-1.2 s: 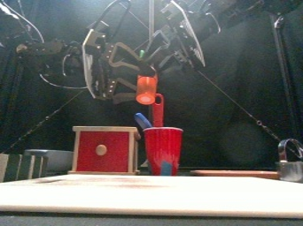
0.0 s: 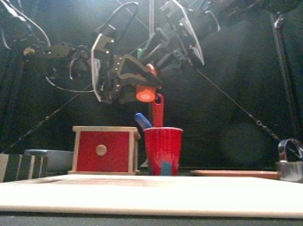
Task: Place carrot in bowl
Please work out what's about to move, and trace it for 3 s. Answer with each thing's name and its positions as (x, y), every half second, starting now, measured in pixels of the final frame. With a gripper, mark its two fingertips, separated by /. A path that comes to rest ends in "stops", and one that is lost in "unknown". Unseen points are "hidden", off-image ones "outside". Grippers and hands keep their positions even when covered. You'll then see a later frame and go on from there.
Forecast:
orange toy carrot: (145, 81) (143, 79) (115, 94) (86, 109) (57, 125) hidden hidden
left gripper: (160, 85)/(143, 97) (158, 83)/(141, 96) (126, 100)/(113, 110) (95, 116)/(84, 125) (63, 133)/(56, 140) (63, 135)/(56, 141) (62, 136)/(55, 142)
right gripper: (140, 67)/(151, 73) (138, 68)/(156, 87) (147, 72)/(164, 89) (156, 76)/(172, 91) (165, 79)/(181, 93) (166, 81)/(181, 94) (166, 82)/(181, 95)

